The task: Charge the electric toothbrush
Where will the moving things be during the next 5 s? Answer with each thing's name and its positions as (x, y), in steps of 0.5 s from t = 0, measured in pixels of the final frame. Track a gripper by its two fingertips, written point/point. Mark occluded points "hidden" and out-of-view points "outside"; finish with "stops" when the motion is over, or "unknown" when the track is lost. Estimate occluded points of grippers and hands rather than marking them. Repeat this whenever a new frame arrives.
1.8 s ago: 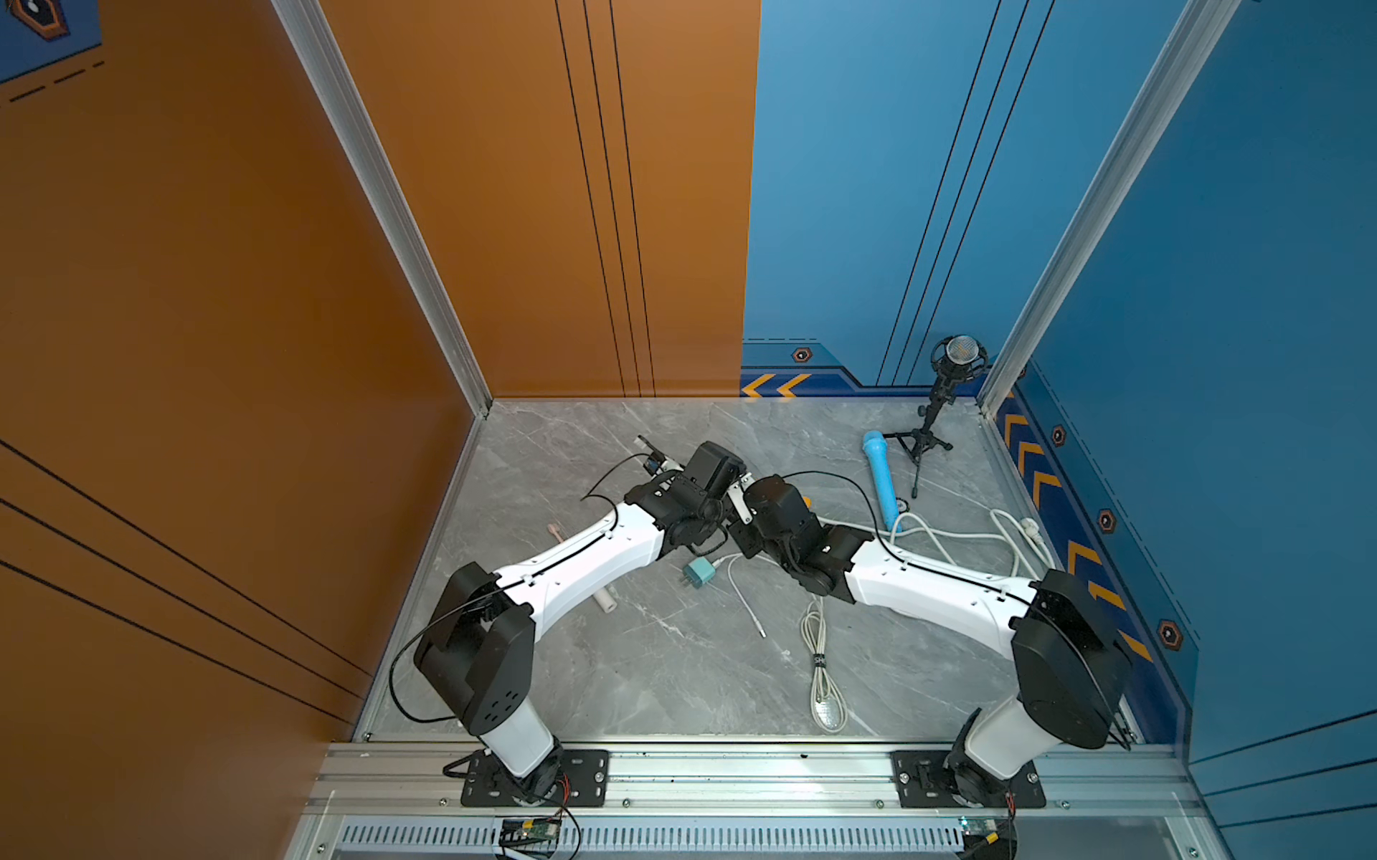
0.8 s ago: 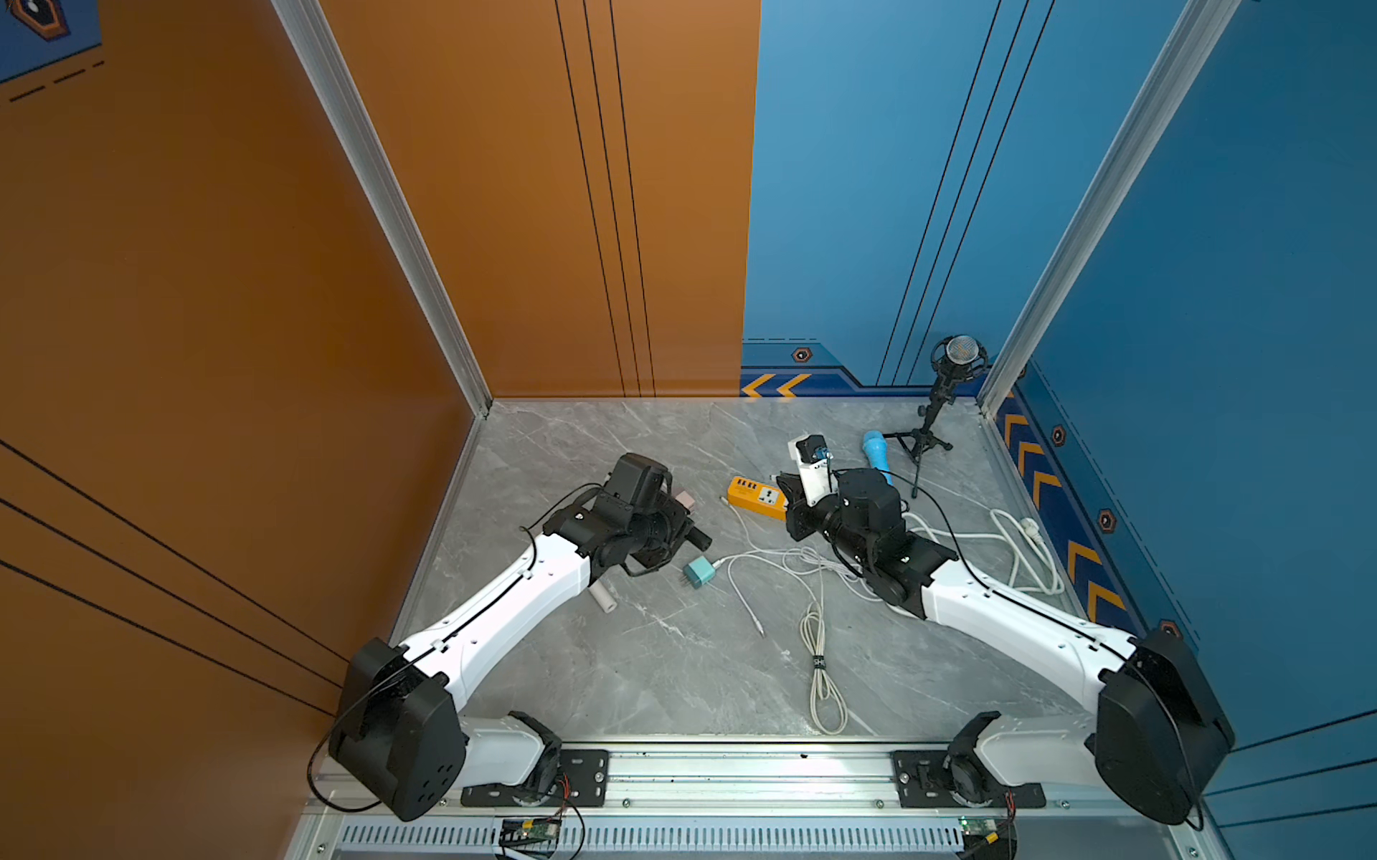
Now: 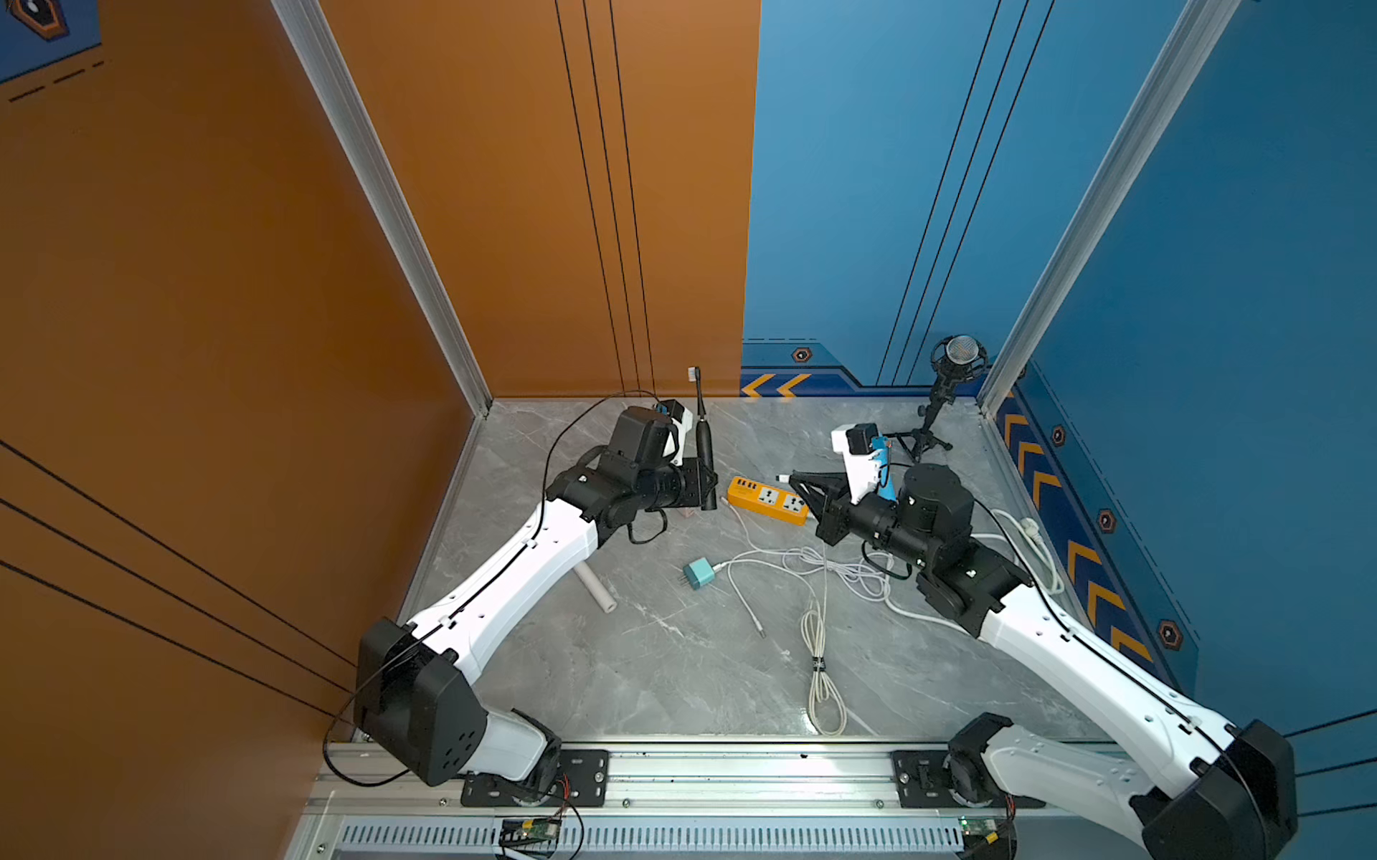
black electric toothbrush: (704, 445) (611, 535) (615, 546) stops
bundled off-white charging cable: (818, 641) (818, 641) (818, 641) (807, 626) (792, 604) (791, 601) (790, 598) (790, 598) (791, 602) (796, 611) (798, 615)
robot's left gripper: (704, 479)/(716, 478) (626, 553)/(635, 544) (630, 572)/(646, 555) (716, 441)/(733, 429) (771, 422)/(777, 414) (777, 419)/(781, 407) (783, 419)/(784, 415) (783, 417)/(784, 416) (785, 418)/(785, 417) (703, 451)/(712, 440) (609, 578)/(632, 560)
robot's right gripper: (791, 480)/(793, 479) (788, 503)/(790, 502) (784, 509)/(786, 508) (784, 470)/(786, 470) (787, 436)/(788, 437) (788, 431)/(789, 431) (792, 428)/(792, 428) (791, 426)/(793, 428) (788, 424)/(788, 425) (796, 444)/(798, 444) (796, 465)/(799, 464)

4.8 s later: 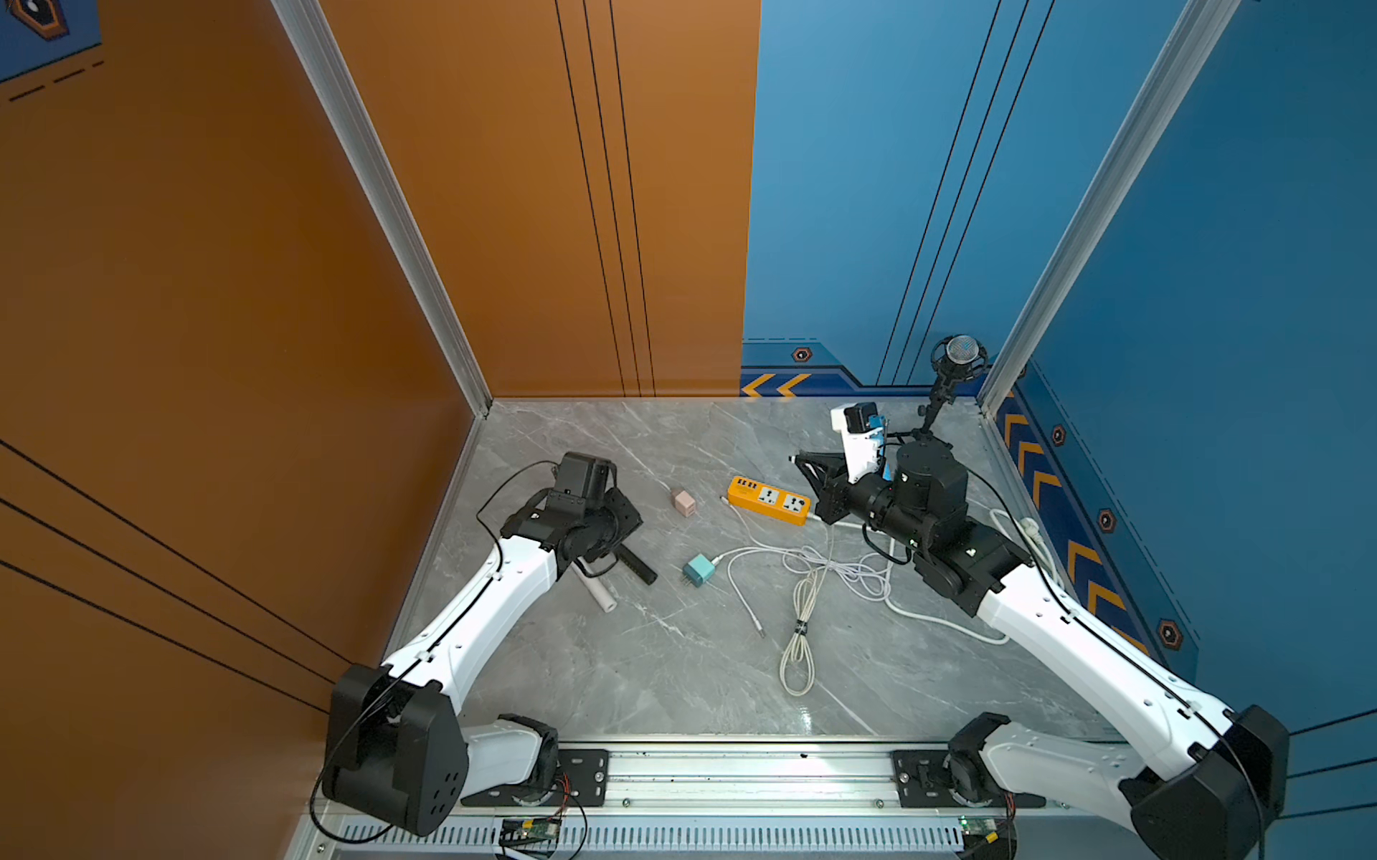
black electric toothbrush: (615, 546) (615, 546) (615, 546) (631, 524) (645, 505) (650, 504) (652, 503) (652, 503) (652, 503) (652, 494) (661, 477)
robot's left gripper: (619, 530)/(638, 514) (620, 575)/(645, 557) (634, 573)/(644, 566) (670, 533)/(677, 522) (682, 528)/(687, 514) (688, 524)/(692, 511) (691, 522)/(696, 509) (691, 523)/(696, 509) (688, 522)/(693, 509) (689, 514)/(694, 501) (698, 486)/(703, 473)
robot's right gripper: (798, 459)/(800, 458) (797, 475)/(800, 474) (795, 484)/(798, 482) (737, 547)/(738, 544) (714, 551)/(714, 547) (709, 535)/(709, 532) (708, 523)/(709, 520) (707, 525)/(707, 522) (705, 523)/(706, 520) (704, 516)/(705, 513) (706, 490)/(707, 487)

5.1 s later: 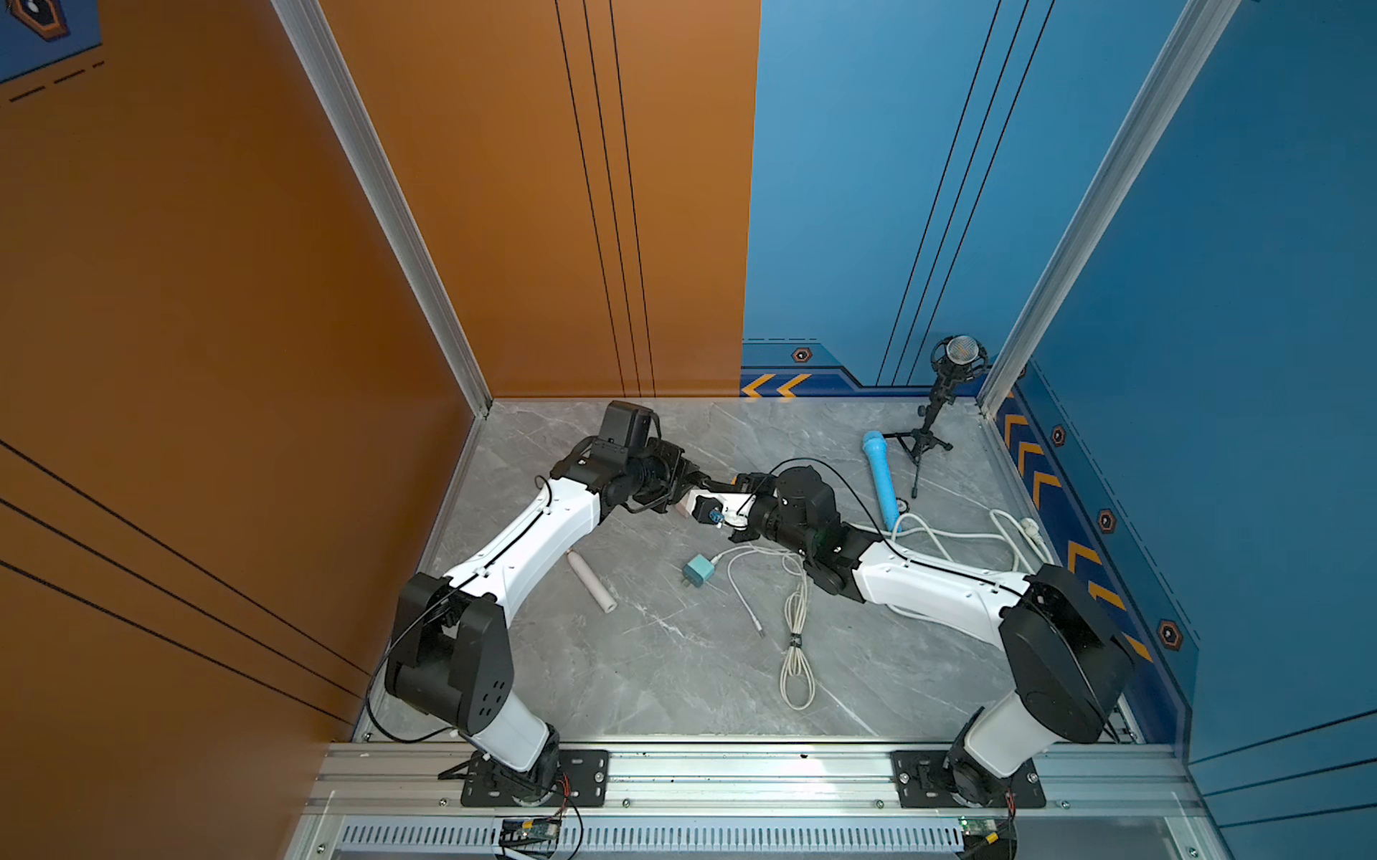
black electric toothbrush: (663, 473) (615, 501) (613, 557) (617, 563) (617, 563) (617, 563) (617, 563) (617, 563) (617, 563) (617, 563) hidden
teal charger plug: (699, 572) (699, 572) (697, 568) (697, 568) hidden hidden hidden (753, 497) (772, 488) (794, 487) (811, 492)
bundled off-white charging cable: (794, 623) (790, 621) (790, 623) (798, 623) (799, 623) (803, 623) (794, 589) (800, 572) (811, 592) (824, 594) (842, 597)
robot's left gripper: (697, 482)/(701, 469) (652, 518)/(658, 506) (631, 590)/(642, 581) (614, 565)/(664, 544) (678, 557)/(714, 572) (685, 570)/(704, 581) (661, 506)/(682, 520) (720, 495)/(736, 517) (740, 482)/(755, 506) (723, 472)/(764, 526) (659, 518)/(700, 580)
robot's right gripper: (706, 486)/(707, 483) (718, 545)/(731, 504) (764, 531)/(796, 500) (773, 527)/(809, 500) (773, 527)/(810, 500) (779, 525)/(818, 500) (789, 501)/(828, 486) (769, 464)/(796, 457) (750, 497)/(758, 492) (808, 496)/(816, 484) (809, 495)/(813, 484)

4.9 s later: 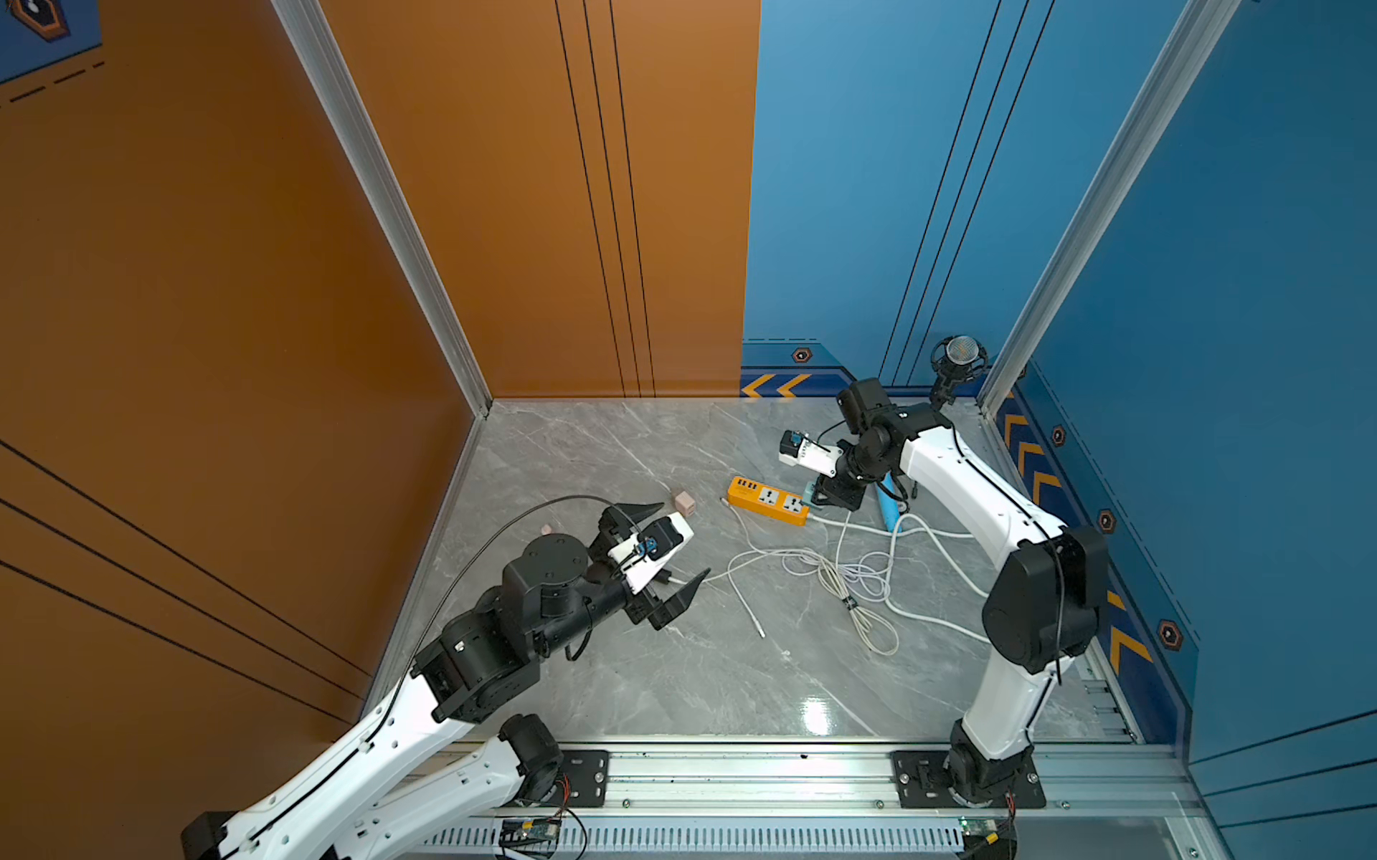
loose white USB cable: (828, 578) (828, 578) (828, 578) (828, 578) (828, 578) (828, 578) (828, 578) (828, 578) (828, 578) (822, 574) (793, 555)
robot's left gripper: (665, 507)/(707, 569) (667, 530)/(702, 594) (673, 532)/(705, 596) (673, 533)/(706, 596) (678, 508)/(723, 526) (720, 522)/(748, 514) (719, 544)/(744, 540) (715, 556)/(730, 556) (723, 567)/(734, 568) (721, 542)/(722, 543) (715, 447)/(717, 447)
robot's right gripper: (816, 500)/(820, 489) (796, 500)/(800, 491) (796, 500)/(800, 491) (791, 509)/(795, 500) (784, 512)/(808, 477) (825, 475)/(873, 458) (838, 492)/(889, 479) stops

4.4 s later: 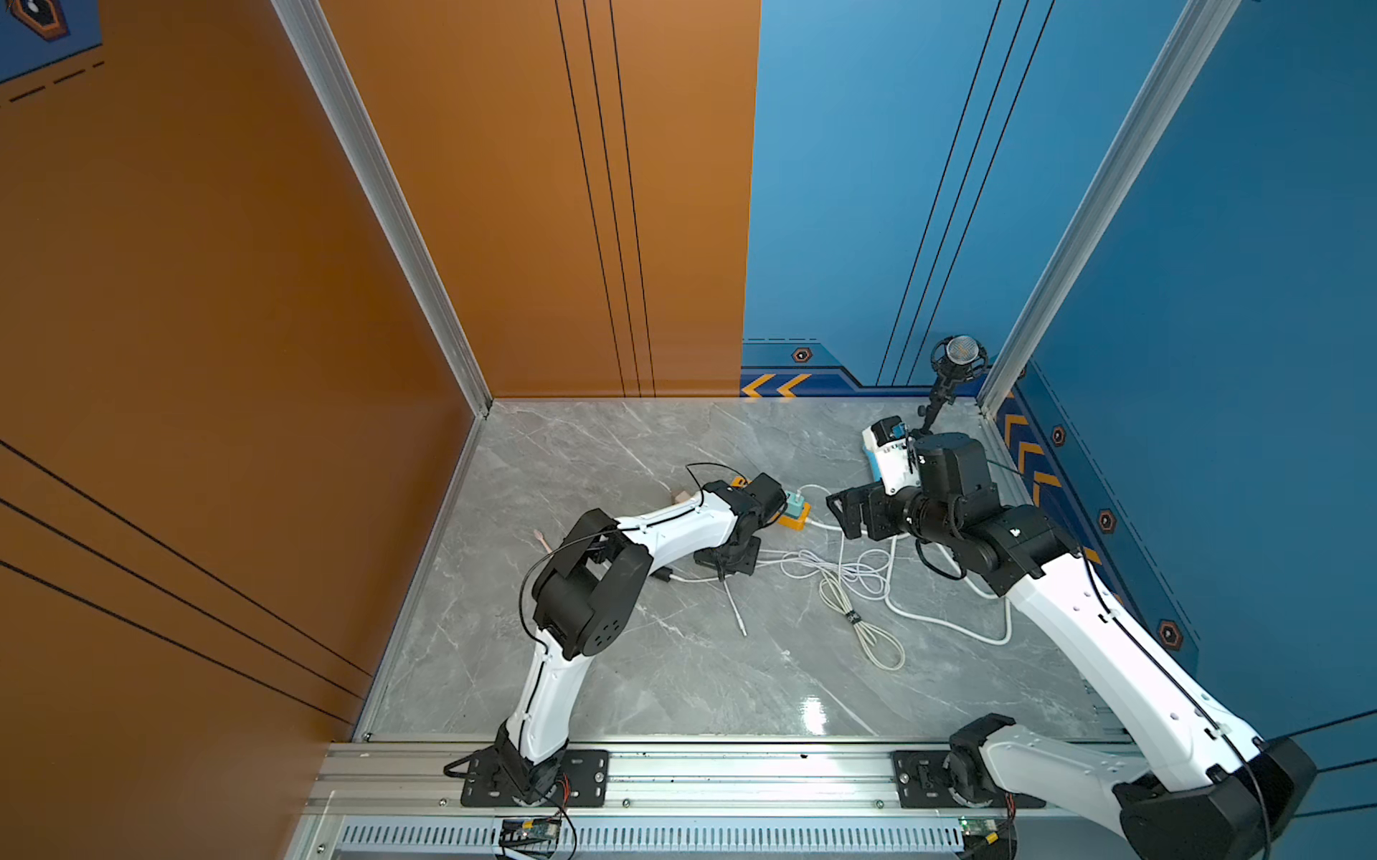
black electric toothbrush: (624, 559) hidden hidden hidden (622, 531) (622, 531) (622, 531) (622, 531) hidden hidden (622, 531)
bundled off-white charging cable: (846, 604) (824, 604) (803, 604) stops
loose white USB cable: (828, 578) (799, 559) (769, 539) (751, 523) (741, 510) (729, 497) (725, 497) (726, 506) (827, 545) (902, 571) (835, 583)
robot's left gripper: (722, 561)/(724, 562) (717, 456)/(718, 457) (712, 455)/(713, 456) (675, 459)/(676, 459) (694, 432)/(695, 432) (698, 440)/(700, 441) (707, 447)/(709, 448) (687, 387)/(743, 416) (718, 447)/(768, 496) (729, 488)/(776, 532) (713, 574)/(741, 609)
robot's right gripper: (829, 501)/(881, 485) (835, 498)/(889, 481) (766, 519)/(809, 510) (755, 520)/(794, 507) (739, 513)/(767, 503) (704, 495)/(722, 487) (697, 499)/(698, 498) (714, 461)/(716, 460) (859, 421)/(861, 419) (814, 486)/(816, 485) (764, 521)/(766, 521)

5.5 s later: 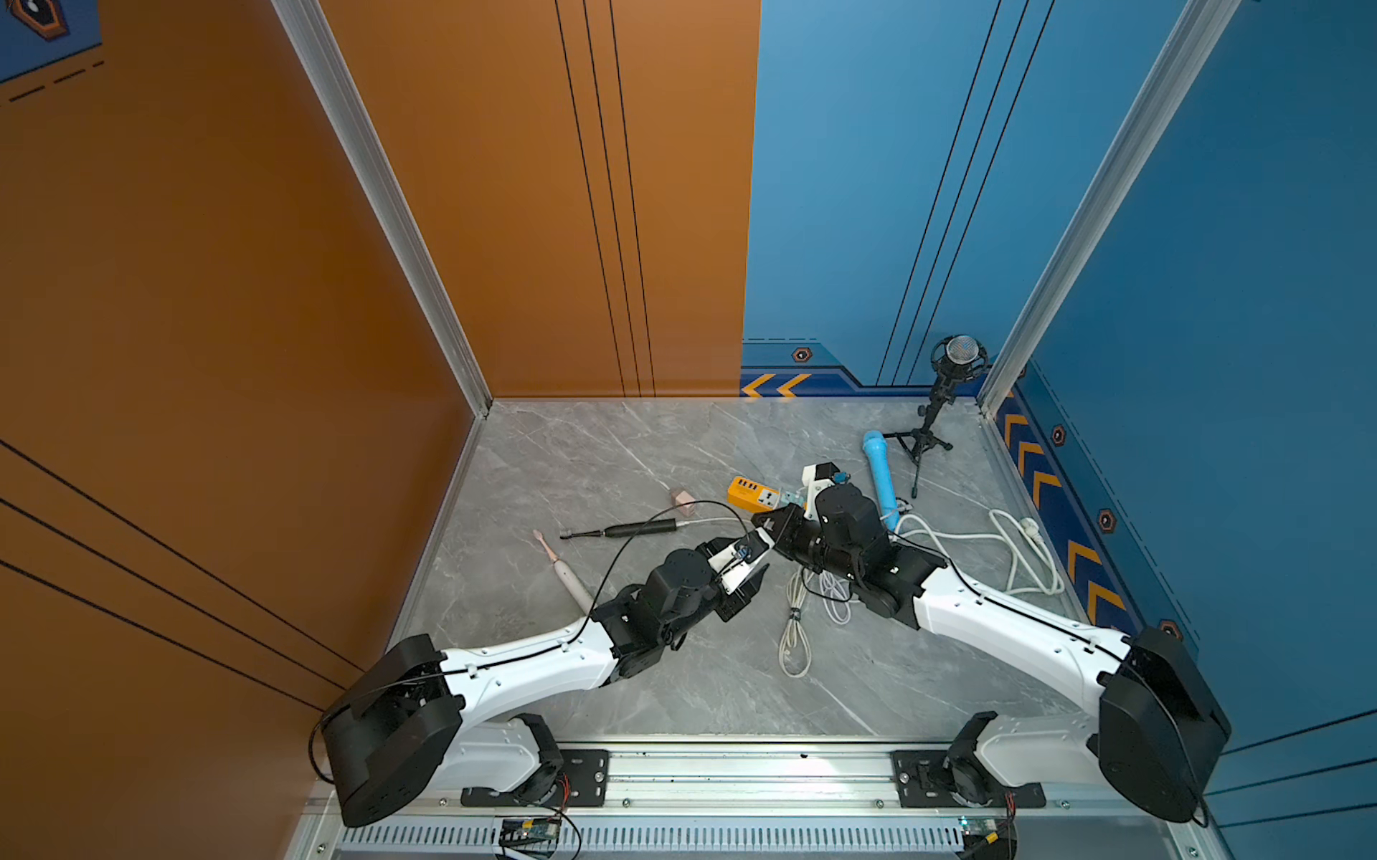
robot's left gripper: (745, 539)/(765, 564) (742, 532)/(752, 544) (745, 529)/(746, 531) (762, 520)/(762, 522) (756, 488)/(755, 490) (758, 480)/(758, 482) (752, 467)/(752, 469) (749, 462)/(749, 464) (662, 389)/(711, 423) (635, 471)/(675, 476) (672, 472)/(679, 502)
robot's right gripper: (755, 518)/(756, 519) (754, 518)/(755, 519) (771, 511)/(787, 522) (782, 462)/(799, 473) (763, 490)/(766, 494) (756, 481)/(761, 489) (766, 476)/(768, 481) (765, 475)/(765, 477) (805, 475)/(806, 476) (812, 485)/(814, 485) (808, 490)/(809, 491)

